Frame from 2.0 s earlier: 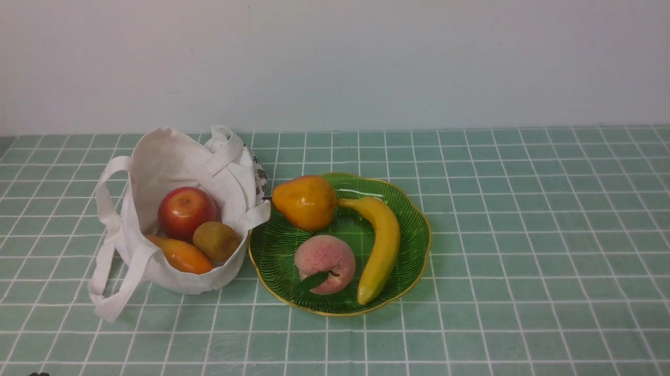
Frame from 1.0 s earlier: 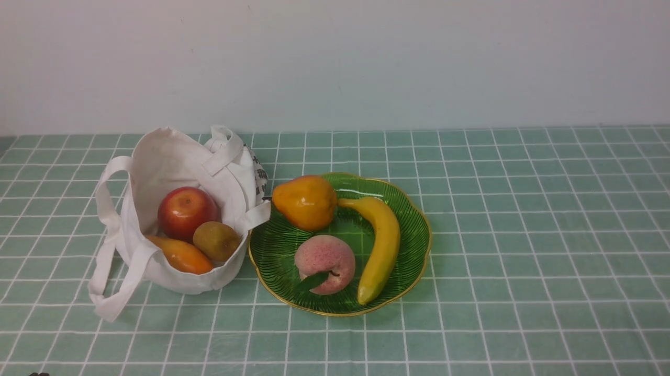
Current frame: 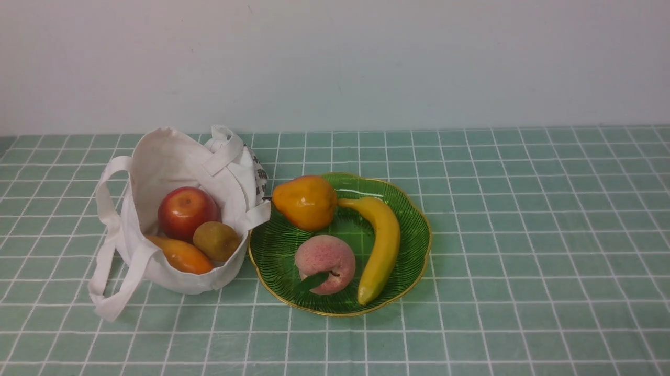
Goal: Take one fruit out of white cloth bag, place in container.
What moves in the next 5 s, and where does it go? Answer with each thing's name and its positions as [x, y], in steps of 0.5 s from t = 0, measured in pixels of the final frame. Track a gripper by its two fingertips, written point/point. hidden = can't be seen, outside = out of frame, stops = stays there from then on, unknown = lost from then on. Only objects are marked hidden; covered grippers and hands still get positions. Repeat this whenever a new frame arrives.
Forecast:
robot's left gripper: outside outside outside [117, 299]/[124, 298] [168, 215]/[206, 213] [189, 227]/[231, 220] [200, 233]/[239, 219] [207, 243]/[231, 233] [208, 243]/[230, 233] [202, 196]/[203, 195] [198, 212]/[207, 209]

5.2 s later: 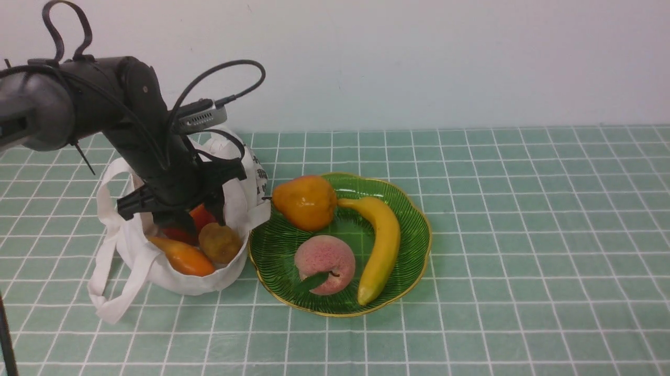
brown kiwi: [219, 243] [217, 249] [213, 244] [186, 178] [283, 212] [319, 224] [337, 216] [350, 220] stops
pink peach with leaf: [325, 264] [325, 264] [325, 264] [325, 264] [325, 264] [326, 263] [332, 259] [337, 257] stops
robot's left gripper: [197, 228]/[220, 220] [201, 253]/[234, 239] [198, 248]/[228, 237] [169, 176]/[206, 171] [281, 206]/[316, 213] [306, 220]/[339, 228] [315, 207]/[362, 215] [289, 124]/[311, 130] [31, 169]/[31, 169] outside outside

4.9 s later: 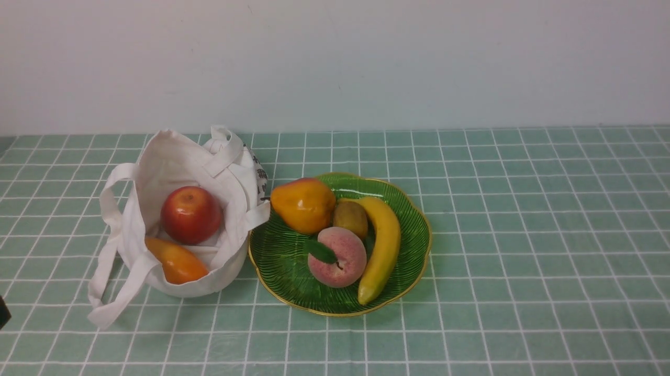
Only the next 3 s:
robot's left gripper: outside [27, 298]/[27, 298] [50, 360]/[50, 360] outside outside stops

